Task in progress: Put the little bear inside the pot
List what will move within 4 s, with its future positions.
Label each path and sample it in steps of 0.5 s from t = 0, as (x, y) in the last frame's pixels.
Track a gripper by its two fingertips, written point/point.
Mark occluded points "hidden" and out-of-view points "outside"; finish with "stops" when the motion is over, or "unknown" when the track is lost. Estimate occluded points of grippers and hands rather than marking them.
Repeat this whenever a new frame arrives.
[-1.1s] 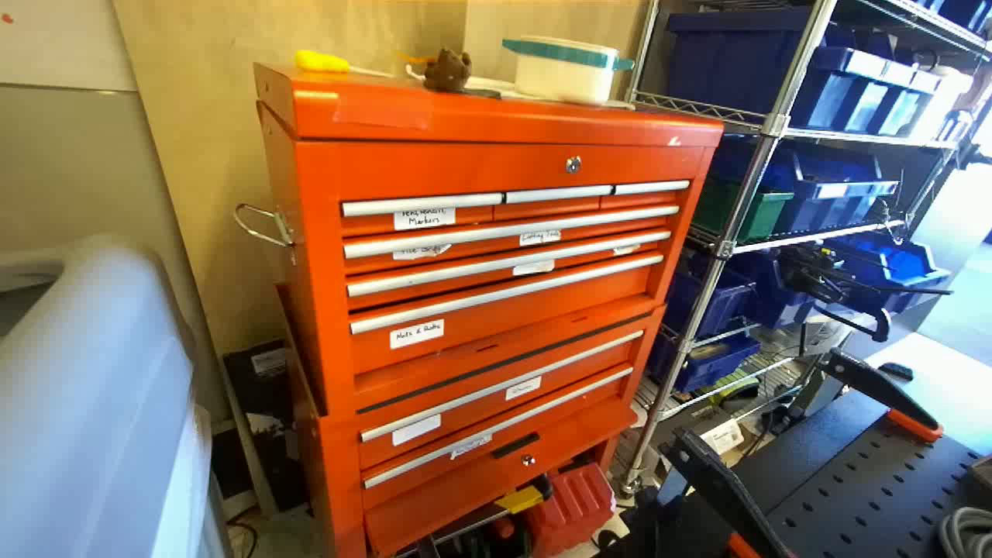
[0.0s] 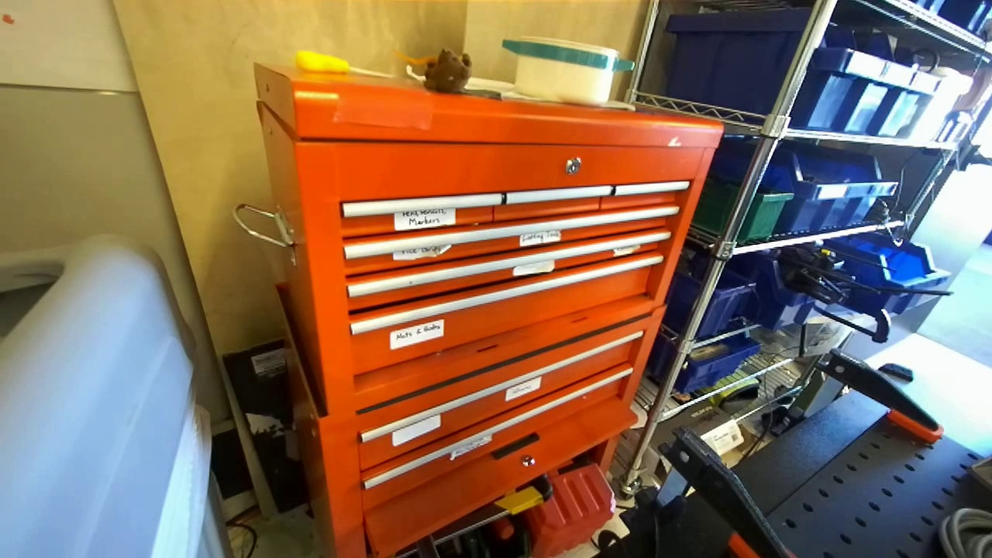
small brown toy bear: (446, 71) (446, 71) (446, 71) (446, 71) (438, 53) (428, 31) hidden (546, 17) hidden
robot gripper: outside outside (470, 25)/(558, 39) (415, 52)/(505, 65) (407, 49)/(470, 59) (411, 38)/(440, 45) outside (535, 26)/(550, 33) (536, 42)/(580, 50)

